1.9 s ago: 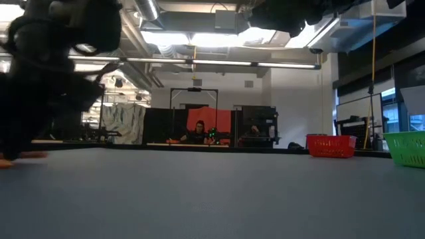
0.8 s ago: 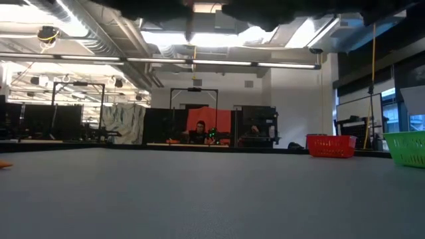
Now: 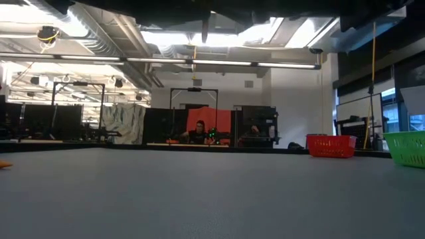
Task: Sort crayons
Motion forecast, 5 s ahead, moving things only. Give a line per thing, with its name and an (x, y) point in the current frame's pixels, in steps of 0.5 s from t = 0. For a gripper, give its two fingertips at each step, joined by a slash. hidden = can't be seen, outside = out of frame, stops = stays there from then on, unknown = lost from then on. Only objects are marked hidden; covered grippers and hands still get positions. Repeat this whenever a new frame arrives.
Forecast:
orange crayon: (205, 20) (203, 28) (260, 32) (362, 73) (422, 104) hidden hidden hidden hidden hidden hidden
orange crayon: (4, 164) (4, 164) (4, 164) (4, 164) (4, 164) (4, 164) (4, 164) (4, 164) (7, 164) (9, 163) (20, 158)
robot's left gripper: (209, 15)/(209, 15) (207, 22)/(206, 21) (185, 32)/(182, 30) (183, 33)/(180, 31) (183, 33)/(180, 31) (184, 33)/(180, 31) (159, 63)/(152, 62) (34, 115)/(16, 109) outside (3, 171)/outside (5, 170)/(3, 170)
robot's right gripper: outside (196, 10)/(196, 11) (246, 26)/(246, 26) (345, 76)/(346, 76) (410, 111)/(412, 110) outside (320, 82)/(327, 84) (293, 82)/(297, 82) (297, 88)/(301, 87) stops

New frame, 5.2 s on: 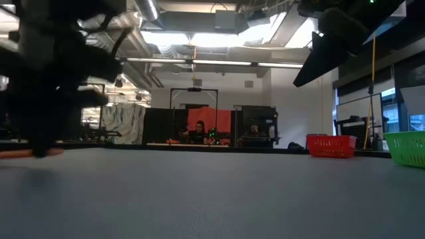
orange crayon: (29, 153) (122, 93) (187, 42) (193, 28) (198, 30) (259, 47) (353, 80) (409, 103) hidden hidden hidden
robot's left gripper: (39, 159)/(37, 159) (135, 86)/(134, 86) (194, 26)/(193, 26) outside outside (165, 31)/(159, 27) (165, 34)/(160, 31) (165, 34)/(161, 31) (164, 36)/(159, 33) (75, 95)/(51, 87) outside
robot's right gripper: (294, 86)/(298, 85) (265, 95)/(273, 91) (229, 86)/(233, 82) (178, 31)/(185, 37) (180, 34)/(181, 35) (232, 50)/(232, 50) (369, 99)/(370, 98) outside (405, 114)/(412, 111) (279, 59)/(283, 64) (252, 70)/(257, 69)

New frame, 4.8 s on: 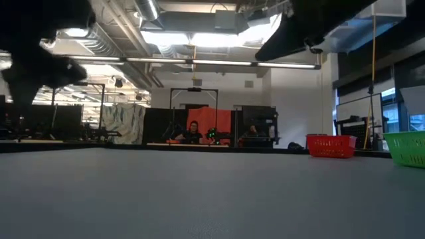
dark green crayon: hidden hidden hidden hidden hidden (111, 60) (153, 39) (192, 24) (221, 35) (249, 45) (282, 65)
robot's left gripper: (18, 116)/outside outside outside outside outside (135, 40)/(135, 40) (183, 17)/(183, 17) outside (191, 1)/(191, 1) (177, 2)/outside (172, 17)/(172, 16)
robot's right gripper: (256, 59)/(261, 60) (248, 76)/(255, 75) (247, 78)/(252, 78) (246, 78)/(252, 79) (245, 85)/(251, 85) (228, 83)/(236, 84) (192, 48)/(199, 52) (168, 20)/(177, 32) (172, 36)/(172, 36) (206, 37)/(207, 37) (276, 76)/(277, 75)

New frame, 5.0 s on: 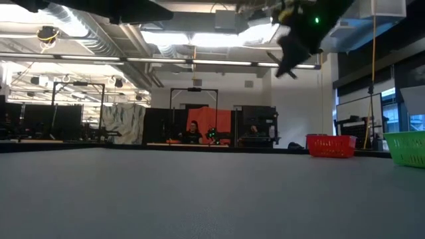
dark green crayon: (282, 65) (315, 108) (327, 126) hidden hidden hidden hidden hidden hidden hidden hidden
robot's left gripper: (172, 17)/(172, 16) (172, 17)/(172, 16) (172, 16)/(172, 16) (172, 17)/(172, 15) (163, 49)/(160, 48) (90, 92)/(73, 85) outside outside outside outside (113, 49)/(112, 49)
robot's right gripper: (276, 76)/(277, 75) (314, 115)/(315, 114) (326, 133)/(328, 132) (312, 124)/(320, 122) (249, 54)/(253, 58) (237, 26)/(239, 33) (233, 24)/(235, 29) (230, 28)/(232, 32) (230, 27)/(232, 33) (230, 27)/(232, 33) (222, 21)/(222, 30)

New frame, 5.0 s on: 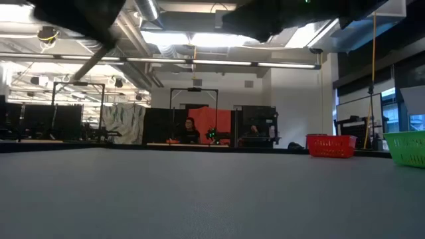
olive green crayon: (95, 59) (146, 31) (177, 15) (177, 16) (187, 24) (229, 49) (291, 84) (323, 118) (327, 138) hidden hidden
robot's left gripper: (113, 49)/(112, 49) outside outside outside outside (163, 18)/(162, 15) (164, 22)/(163, 20) (164, 22)/(163, 20) (164, 22)/(163, 20) (156, 38)/(150, 34) (75, 84)/(52, 77)
robot's right gripper: (222, 21)/(222, 30) (216, 19)/(213, 32) (191, 8)/(192, 22) (161, 9)/(164, 15) (166, 21)/(167, 23) (215, 56)/(216, 56) (290, 88)/(291, 88) (320, 123)/(321, 122) (318, 128)/(325, 125) (243, 67)/(250, 71) (215, 23)/(219, 30)

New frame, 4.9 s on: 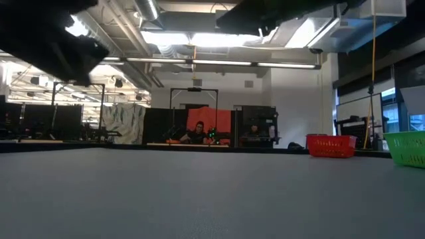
orange crayon: hidden hidden hidden hidden hidden (18, 68) (139, 20) (204, 9) (217, 6) (238, 10) (291, 30)
robot's left gripper: (91, 87)/(72, 81) outside outside outside outside outside outside outside outside outside outside
robot's right gripper: (217, 25)/(222, 31) outside/(221, 5) outside outside outside outside outside outside outside outside outside

